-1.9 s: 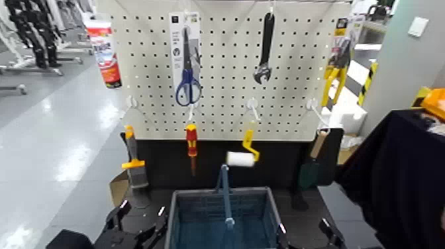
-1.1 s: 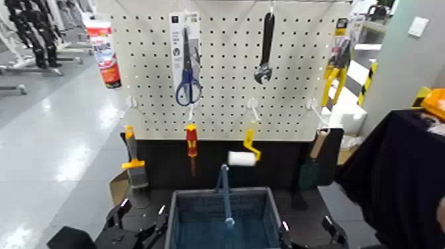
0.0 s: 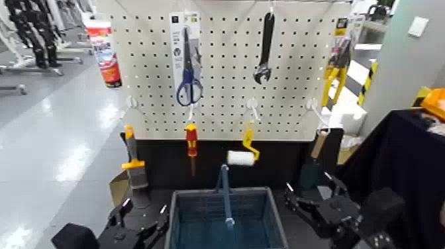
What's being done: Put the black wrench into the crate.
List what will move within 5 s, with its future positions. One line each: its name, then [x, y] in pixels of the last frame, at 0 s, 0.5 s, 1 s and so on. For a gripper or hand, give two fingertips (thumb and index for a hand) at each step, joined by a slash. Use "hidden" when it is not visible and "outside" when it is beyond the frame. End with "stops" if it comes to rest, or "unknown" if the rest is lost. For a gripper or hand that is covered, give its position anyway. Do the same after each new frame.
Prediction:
black adjustable wrench: [265, 49] [265, 49] [265, 49] [265, 49] [265, 49] [265, 49] [265, 49] [263, 48] [264, 46] [268, 39] [275, 29]
paint roller with yellow handle: [245, 150] [241, 149] [244, 149] [253, 150] [252, 149] [241, 149] [243, 150] [256, 150] stops
robot's left gripper: [132, 204]/[167, 210] [133, 204]/[168, 210] [136, 202]/[170, 209] [139, 201]/[173, 208] [142, 199]/[177, 207] [144, 197]/[178, 205] stops
robot's right gripper: [287, 190]/[324, 178] [283, 169]/[319, 154] [277, 143]/[310, 126] [272, 118]/[304, 101] [264, 91]/[295, 73] [255, 72]/[285, 54] [250, 62]/[277, 46] [254, 49]/[263, 44] [258, 44]/[259, 44] [266, 32]/[267, 31] [274, 15]/[276, 14]

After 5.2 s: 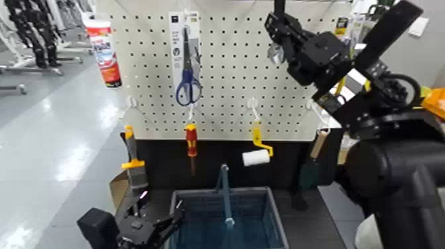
black adjustable wrench: [278, 25] [257, 86] [255, 124] [255, 156] [256, 176] [256, 187] [255, 196] [254, 204] [246, 213] [207, 240] [208, 241]
paint roller with yellow handle: [258, 150] [250, 150] [246, 150] [256, 150] stops
robot's right gripper: [271, 20]/[272, 20] [250, 83]/[251, 83] [249, 121]/[250, 120] [249, 152]/[250, 152] [250, 172]/[251, 171] [251, 185]/[252, 184] [248, 199]/[249, 198] [247, 204]/[247, 203] [245, 207]/[250, 203] [244, 209]/[261, 198] [252, 202]/[280, 185]

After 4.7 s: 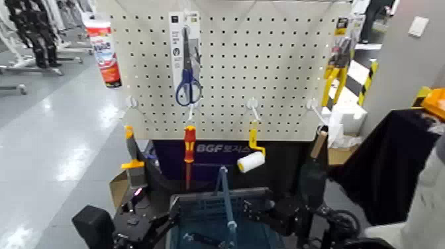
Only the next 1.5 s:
human hand: outside outside [362, 202]/[366, 211] [282, 205]/[289, 197]
robot's left gripper: [143, 194]/[178, 202] [140, 195]/[176, 203] [134, 202]/[170, 209] [132, 208]/[169, 215]
robot's right gripper: [245, 208]/[267, 194] [261, 205]/[295, 190] [279, 222]/[323, 214] [283, 231]/[327, 224]

